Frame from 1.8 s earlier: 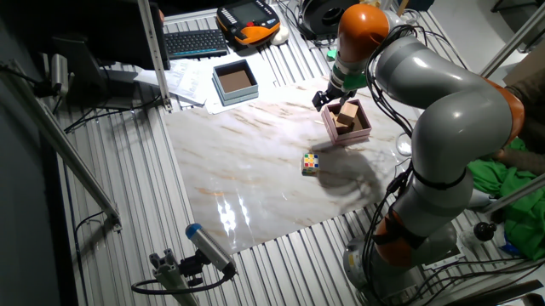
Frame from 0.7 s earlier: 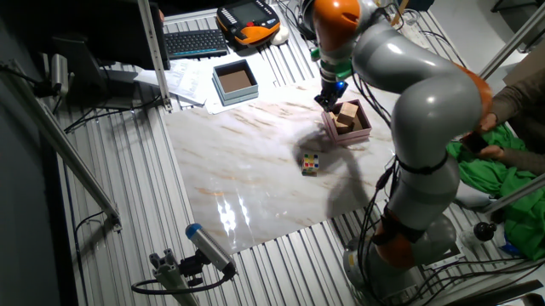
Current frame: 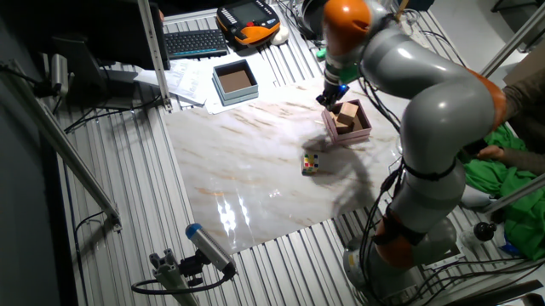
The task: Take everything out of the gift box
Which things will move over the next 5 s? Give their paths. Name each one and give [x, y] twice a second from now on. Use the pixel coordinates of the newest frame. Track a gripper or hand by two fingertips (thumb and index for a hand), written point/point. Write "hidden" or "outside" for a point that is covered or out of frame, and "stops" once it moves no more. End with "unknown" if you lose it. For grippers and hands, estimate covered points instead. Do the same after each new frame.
large wooden cube: [347, 114] [347, 114] [347, 114] [347, 114] [347, 114] [347, 114] [346, 114] [341, 110] [331, 111] [323, 116] [319, 122]
human hand on the left: outside [481, 130]/[475, 133] [475, 130]/[469, 135] [470, 130]/[464, 136] stops
gripper: [328, 110]/[328, 110] [329, 109]/[332, 107] [332, 105]/[342, 97] [338, 108]/[353, 96] [340, 113]/[354, 100] [340, 117]/[354, 105] [340, 118]/[352, 107] [335, 112]/[345, 103] [325, 110]/[337, 103] [315, 117]/[327, 111] [313, 121]/[326, 114]

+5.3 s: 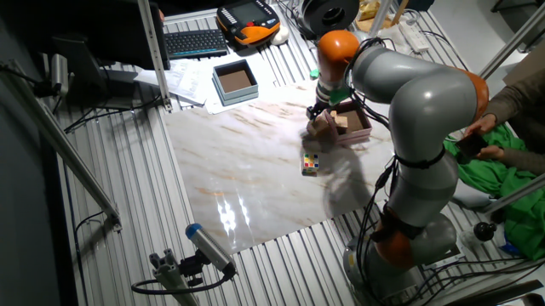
pink gift box: [347, 122] [347, 122] [347, 122] [344, 120] [339, 116] [339, 114] [342, 114] [339, 114] stops
medium wooden cube: [341, 124] [341, 124] [341, 124] [339, 120] [335, 114] [341, 116] [343, 116] [341, 115] stops
human hand on the left: [470, 129]/[463, 136] [472, 128]/[465, 135] [425, 133]/[421, 132] [383, 132]/[378, 126] [368, 127]/[358, 117] [366, 115]/[358, 105] [366, 114]/[366, 102] [372, 120]/[371, 110] [378, 125]/[376, 119] [400, 128]/[398, 125] [434, 129]/[431, 128]
gripper: [312, 121]/[326, 114] [322, 115]/[335, 106] [334, 116]/[345, 106] [337, 118]/[347, 109] [335, 118]/[347, 109] [331, 116]/[344, 109] [330, 117]/[343, 110] [332, 114]/[345, 106] [329, 115]/[343, 108] stops

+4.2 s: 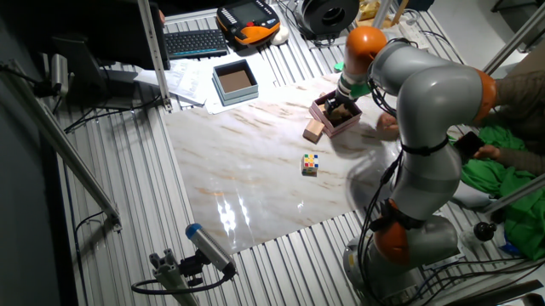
pink gift box: [336, 114] [336, 114] [336, 114] [336, 114] [336, 114] [335, 114] [335, 114] [340, 116] [352, 121] [351, 120] [346, 117]
medium wooden cube: [337, 115] [337, 115] [337, 115] [336, 115] [336, 113] [332, 109] [324, 112] [313, 112] [298, 106] stops
small wooden cube: hidden hidden hidden hidden hidden hidden hidden hidden [360, 130] [355, 127] [348, 122]
human hand on the left: [380, 128]/[378, 122] [414, 128]/[411, 126] [447, 129]/[444, 130] [473, 130]/[470, 132] [470, 128]/[465, 131] [460, 127]/[456, 129] [417, 123]/[413, 120] [387, 122]/[384, 115] [379, 127]/[377, 116] [400, 129]/[397, 121] [428, 130]/[425, 127]
gripper: [328, 114]/[343, 109] [326, 114]/[341, 110] [325, 116]/[340, 112] [327, 117]/[338, 113] [326, 111]/[336, 106] [324, 108]/[334, 104] [315, 111]/[327, 108] [314, 112]/[330, 107] [322, 105]/[338, 99] stops

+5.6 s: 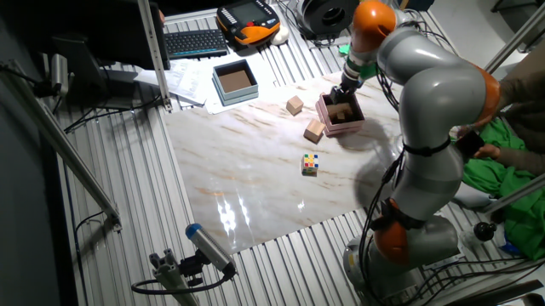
gripper: [333, 104]/[347, 97] [333, 107]/[346, 100] [334, 113]/[347, 107] [333, 118]/[346, 112] [333, 120]/[346, 113] [334, 121]/[344, 115] [335, 121]/[344, 115] [337, 120]/[342, 116] [340, 112]/[340, 112] [338, 117]/[342, 114] [335, 118]/[347, 112]

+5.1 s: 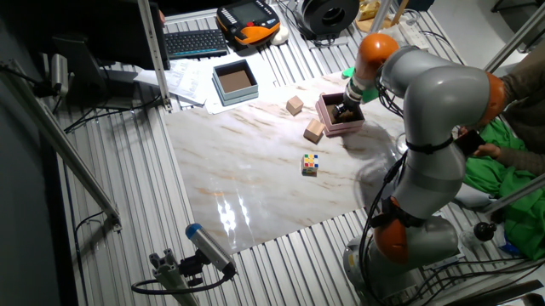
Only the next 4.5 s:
small wooden cube: [339, 116] [339, 116] [339, 116] [339, 116] [338, 114] [333, 112] [328, 111] [322, 112] [314, 115] [306, 118]
gripper: [334, 118]/[347, 112] [333, 119]/[346, 113] [334, 120]/[345, 113] [335, 119]/[343, 114] [337, 117]/[342, 114] [335, 113]/[340, 110] [328, 109]/[334, 107] [317, 114]/[325, 113] [315, 113]/[330, 110] [323, 115]/[332, 112]

